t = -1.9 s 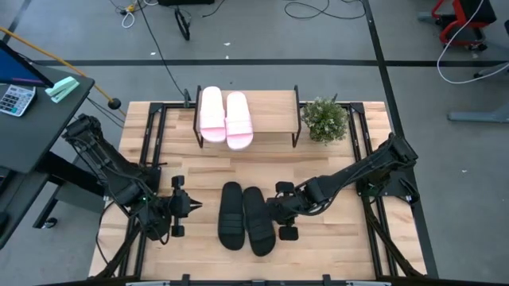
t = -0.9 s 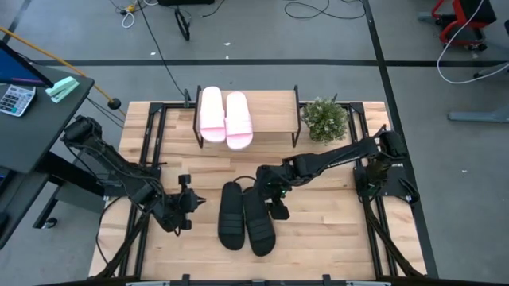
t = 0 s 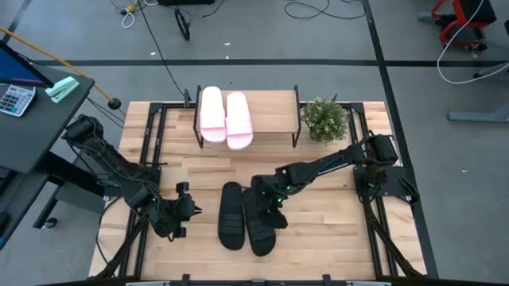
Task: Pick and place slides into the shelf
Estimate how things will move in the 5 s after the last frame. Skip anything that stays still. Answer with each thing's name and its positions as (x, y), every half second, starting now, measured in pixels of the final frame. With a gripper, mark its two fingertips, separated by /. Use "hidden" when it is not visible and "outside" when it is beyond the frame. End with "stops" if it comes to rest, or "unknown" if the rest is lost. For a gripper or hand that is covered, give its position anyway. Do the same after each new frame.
black slide sandal: (259, 222) (259, 222) (259, 222) (259, 222) (259, 222) (259, 222) (260, 207) (262, 176) (264, 143) (262, 141) (260, 139)
robot's left gripper: (201, 210)/(201, 212) (201, 210)/(201, 212) (201, 209)/(201, 211) (202, 209)/(202, 211) (202, 209)/(202, 211) (202, 209)/(202, 212) (202, 209)/(202, 212) (203, 206)/(203, 208) (207, 181)/(207, 183) (202, 165)/(203, 166) (212, 154)/(213, 155)
robot's right gripper: (263, 225)/(260, 215) (265, 224)/(261, 214) (269, 228)/(264, 218) (262, 223)/(259, 213) (257, 223)/(254, 213) (259, 230)/(256, 221) (259, 224)/(259, 224) (262, 185)/(263, 184) (253, 158)/(253, 158) (264, 150)/(265, 149) (262, 149)/(262, 148)

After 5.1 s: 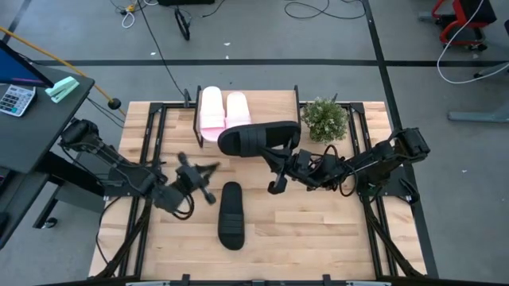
black slide sandal: (259, 138) (264, 134) (256, 130) (249, 129) (250, 128) (250, 128) (251, 130) (243, 137) (244, 135) (243, 137) (242, 139)
robot's left gripper: (220, 163)/(221, 163) (231, 161)/(233, 165) (231, 145)/(232, 149) (231, 143)/(233, 149) (225, 137)/(228, 143) (223, 129)/(226, 135) (221, 128)/(226, 139) (214, 127)/(219, 139) (220, 131)/(224, 143) (222, 135)/(224, 139) (218, 132)/(220, 136)
robot's right gripper: (260, 149)/(261, 149) (266, 146)/(266, 145) (258, 144)/(259, 144) (248, 146)/(248, 145) (250, 145)/(250, 144) (251, 144)/(251, 144) (249, 147)/(249, 146) (244, 149)/(245, 148) (246, 148)/(246, 147) (240, 155)/(242, 150) (236, 161)/(239, 151)

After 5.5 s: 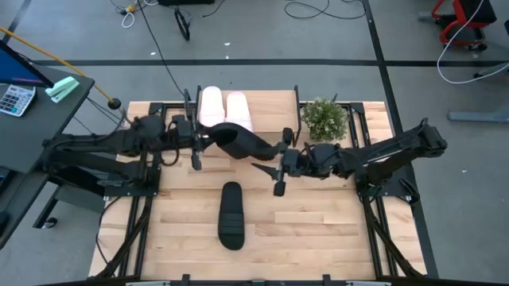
black slide sandal: (241, 141) (247, 140) (251, 136) (249, 124) (256, 115) (257, 113) (254, 112) (255, 113) (255, 114) (257, 114) (258, 117)
robot's left gripper: (225, 131)/(225, 135) (236, 125)/(237, 129) (246, 126)/(246, 129) (240, 109)/(240, 113) (249, 98)/(248, 102) (252, 94)/(251, 97) (250, 93)/(250, 95) (251, 96)/(252, 96) (250, 94)/(250, 95) (252, 95)/(252, 96) (252, 98)/(253, 98)
robot's right gripper: (252, 164)/(254, 151) (270, 163)/(271, 150) (274, 159)/(276, 147) (274, 157)/(277, 146) (274, 155)/(277, 144) (273, 157)/(276, 146) (270, 164)/(269, 156) (274, 152)/(270, 149) (273, 165)/(271, 163) (269, 156)/(267, 155) (267, 156)/(262, 154)

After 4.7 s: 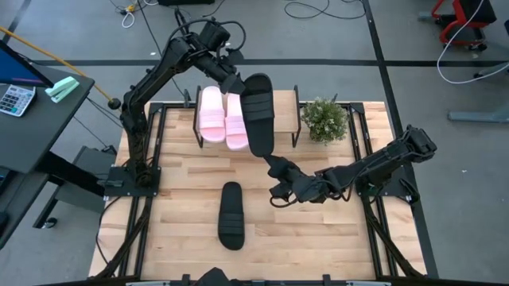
black slide sandal: (258, 114) (258, 118) (257, 117) (260, 115) (261, 110) (263, 103) (265, 100) (264, 103) (263, 105) stops
robot's left gripper: (253, 96)/(253, 97) (252, 99)/(252, 100) (252, 98)/(252, 99) (253, 95)/(254, 97) (249, 72)/(249, 76) (233, 77)/(231, 83) (230, 104)/(227, 110) (226, 123)/(224, 127) (217, 110)/(217, 111) (209, 105)/(209, 107) (208, 105)/(209, 106)
robot's right gripper: (267, 155)/(263, 153) (269, 157)/(263, 154) (266, 152)/(262, 149) (264, 150)/(263, 148) (265, 145)/(264, 143) (261, 131)/(260, 129) stops

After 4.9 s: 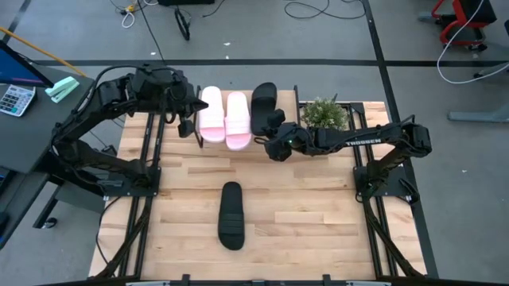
robot's right gripper: (263, 132)/(263, 128) (264, 128)/(263, 125) (263, 127)/(262, 124) (263, 128)/(262, 122) (265, 134)/(264, 125) (267, 133)/(266, 124) (265, 135)/(265, 126) (266, 131)/(266, 121) (266, 131)/(265, 121) (263, 132)/(262, 120) (269, 172)/(267, 160)

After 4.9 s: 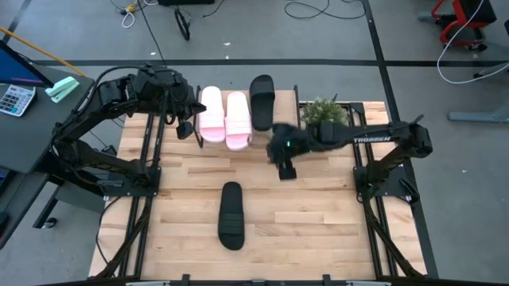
black slide sandal: (231, 216) (231, 216) (231, 216) (231, 216) (231, 216) (231, 216) (231, 216) (231, 216) (232, 211) (232, 201) (233, 179)
robot's left gripper: (206, 108)/(207, 110) (206, 122)/(206, 124) (206, 155)/(207, 157) (206, 178)/(206, 179) (203, 186)/(203, 188) (200, 193)/(200, 194) stops
robot's right gripper: (267, 161)/(266, 149) (264, 189)/(264, 177) (260, 172)/(261, 160) (252, 190)/(252, 179) (241, 209)/(240, 199) (229, 223)/(227, 212) (230, 220)/(229, 210) (233, 224)/(232, 214) (231, 222)/(230, 219) (232, 219)/(232, 219) (236, 199)/(236, 198)

